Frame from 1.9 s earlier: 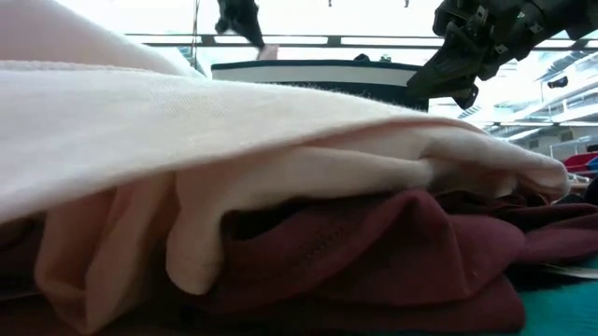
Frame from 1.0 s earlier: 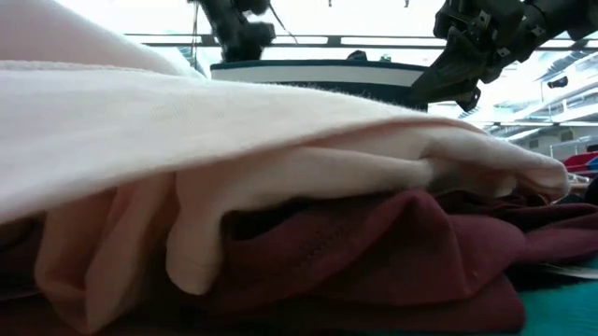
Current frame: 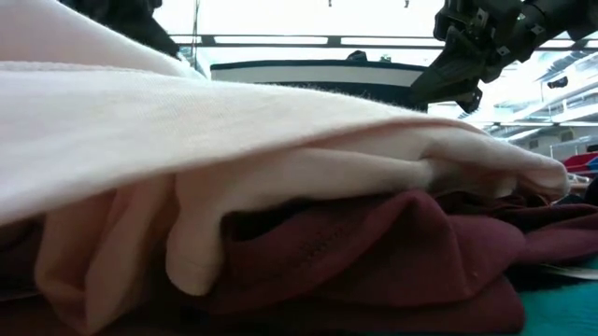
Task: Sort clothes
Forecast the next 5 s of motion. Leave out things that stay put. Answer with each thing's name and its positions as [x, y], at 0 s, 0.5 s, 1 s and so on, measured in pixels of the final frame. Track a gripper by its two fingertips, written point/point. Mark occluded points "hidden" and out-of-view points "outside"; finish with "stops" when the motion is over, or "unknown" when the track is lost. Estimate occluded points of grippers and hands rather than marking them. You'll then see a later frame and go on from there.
robot's left gripper: [180, 68]/[179, 57] [182, 106]/[178, 97] [168, 111]/[160, 102] [164, 111]/[154, 101] [164, 132]/[154, 124] [163, 136]/[154, 129] [166, 137]/[158, 130] stops
robot's right gripper: [410, 90]/[410, 100] [416, 76]/[414, 88] [406, 84]/[403, 96] [294, 83]/[299, 95] [252, 184]/[266, 187] [264, 186]/[265, 186] [263, 36]/[264, 36] [284, 24]/[285, 24] [304, 135]/[311, 137] [301, 131]/[316, 140] [326, 51]/[339, 66]

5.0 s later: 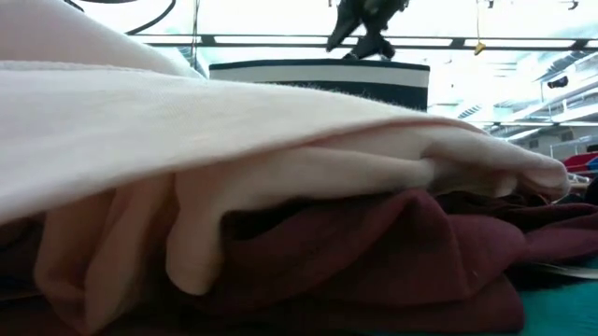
pinkish white garment: [75, 54] [75, 54] [75, 54] [75, 54] [75, 54] [65, 58] [71, 55] [163, 61] [294, 60] [313, 34] [349, 63]
robot's left gripper: [167, 135]/[159, 129] [167, 135]/[159, 128] [167, 135]/[159, 128] [165, 137]/[157, 130] [165, 138]/[156, 131] [166, 138]/[158, 132] [166, 138]/[158, 132] [166, 138]/[158, 132] [165, 129]/[155, 120] [181, 114]/[169, 104] [244, 62]/[238, 45]
robot's right gripper: [326, 51]/[339, 66] [294, 16]/[304, 41] [224, 64]/[234, 98] [191, 138]/[208, 163] [187, 116]/[209, 146] [170, 79]/[201, 120] [165, 107]/[193, 140] [252, 116]/[252, 116] outside [326, 3]/[326, 3] [341, 36]/[343, 37]

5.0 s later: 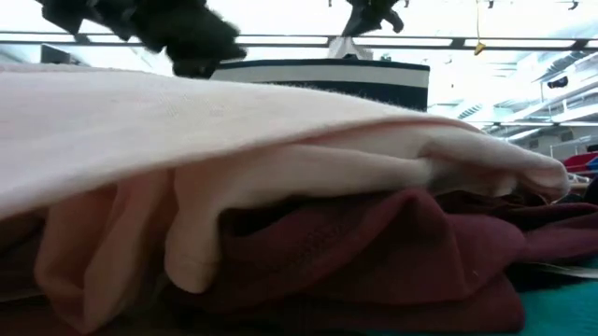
light grey garment: hidden hidden hidden hidden hidden [279, 26] [278, 31] [283, 48] [292, 67] hidden hidden
robot's left gripper: [244, 62]/[238, 45] [240, 46]/[231, 25] [249, 93]/[246, 76] [281, 205]/[285, 199] [272, 101]/[272, 101] outside outside [278, 25]/[278, 24] [270, 71]/[276, 68] [245, 22]/[248, 15] [195, 24]/[193, 13]
robot's right gripper: [341, 36]/[343, 37] [380, 62]/[388, 67] outside/[417, 1] outside outside [455, 58]/[463, 64] [450, 132]/[455, 143] [438, 161]/[442, 171] [432, 151]/[435, 163] [402, 150]/[408, 161] [375, 188]/[380, 192]

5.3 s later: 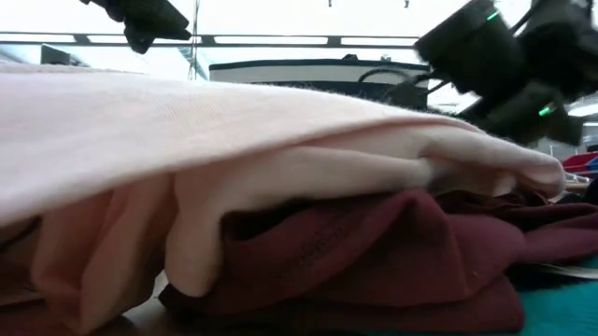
teal sock: hidden hidden [259, 22] [302, 60] hidden hidden hidden hidden hidden hidden hidden
peach garment: [220, 168] [220, 168] [220, 168] [220, 168] [220, 168] [220, 168] [220, 168] [220, 168] [220, 168] [220, 168] [212, 146]
maroon garment: [378, 254] [378, 254] [378, 254] [378, 254] [378, 254] [378, 254] [378, 254] [378, 254] [378, 254] [378, 254] [351, 248]
robot's left gripper: [190, 41]/[188, 30] [196, 43]/[195, 31] [192, 53]/[191, 42] [193, 54]/[192, 44] [194, 62]/[193, 52] [198, 73]/[197, 65] [192, 69]/[190, 59] [194, 74]/[191, 59] [224, 38]/[221, 15] [308, 145]/[317, 133] [296, 183]/[297, 183]
robot's right gripper: [337, 224]/[345, 221] [258, 170]/[259, 170] outside [304, 37]/[304, 37] [315, 153]/[315, 153] [312, 131]/[317, 133] [337, 42]/[346, 54] outside outside outside/[546, 33] [565, 30]/[558, 79]

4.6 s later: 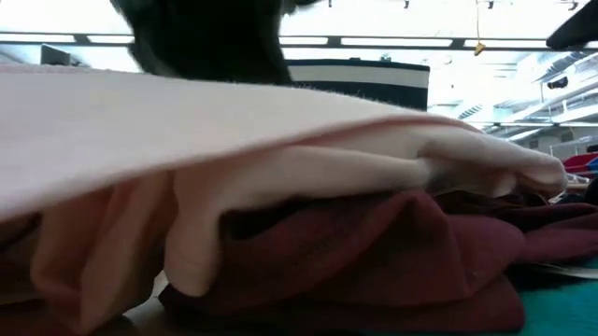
peach garment: [220, 168] [210, 140] [262, 50] [286, 9] hidden hidden hidden hidden hidden hidden hidden
maroon garment: [378, 254] [344, 246] [340, 243] stops
robot's left gripper: [310, 187]/[320, 182] [295, 108]/[295, 108] outside outside [294, 33]/[294, 33] [311, 138]/[315, 137] [309, 119]/[316, 112] [276, 23]/[281, 15] [218, 15]/[219, 4] [170, 43]/[167, 29] [134, 82]/[119, 65]
robot's right gripper: outside/[553, 45] [569, 45]/[561, 93] [568, 104]/[561, 140] [552, 96]/[545, 132] [534, 100]/[527, 131] [485, 114]/[487, 142] [472, 113]/[475, 140] [477, 113]/[480, 142] [470, 93]/[472, 129] outside [261, 116]/[281, 135]

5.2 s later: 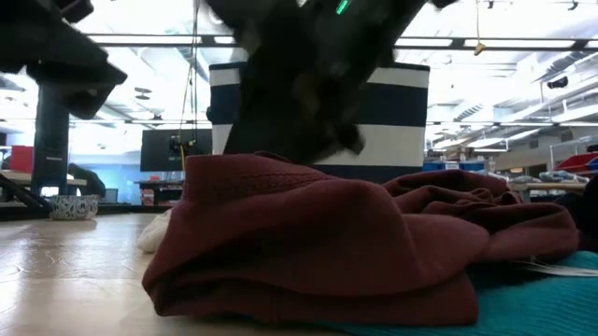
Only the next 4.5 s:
small cream cloth: [182, 230] [194, 205] hidden hidden hidden hidden hidden hidden hidden hidden
maroon garment: [340, 243] [340, 243] [340, 243] [340, 243] [340, 243] [340, 243] [340, 243] [340, 243] [300, 219] [324, 100]
robot's left gripper: [127, 85]/[109, 67] [126, 104]/[110, 88] [129, 90]/[114, 69] [157, 56]/[148, 32] [189, 55]/[185, 34] [226, 43]/[223, 24] [320, 101]/[320, 83] [370, 220]/[375, 213] [351, 115]/[351, 115] outside
robot's right gripper: [227, 174]/[252, 186] [245, 179]/[247, 180] outside [312, 62]/[313, 62] [338, 70]/[348, 74] [403, 12]/[412, 23] outside outside/[521, 10] [511, 34]/[519, 43] [495, 98]/[504, 102]

